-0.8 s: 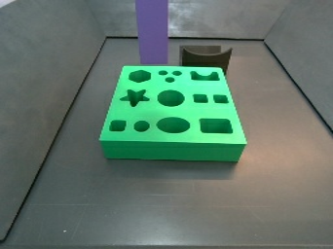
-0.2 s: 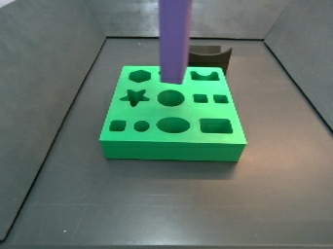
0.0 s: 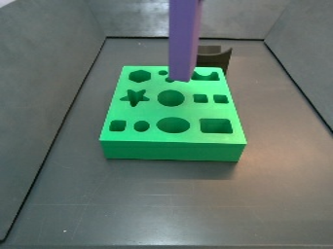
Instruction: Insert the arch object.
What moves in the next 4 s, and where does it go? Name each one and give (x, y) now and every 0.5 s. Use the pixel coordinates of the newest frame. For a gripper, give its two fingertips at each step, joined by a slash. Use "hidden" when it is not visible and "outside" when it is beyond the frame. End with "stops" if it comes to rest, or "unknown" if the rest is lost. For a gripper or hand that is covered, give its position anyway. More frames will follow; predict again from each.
purple arch peg: (184, 32) (201, 30) (215, 29) (227, 28) (220, 34) (219, 37) (217, 38) (211, 39) (208, 45)
gripper: outside (220, 2)/outside (235, 5)/(216, 1) (242, 9)/(229, 4) (230, 21)/(222, 14) (226, 25)/(222, 18) (221, 25)/(219, 18) (214, 25)/(212, 18) (213, 32)/(211, 25)

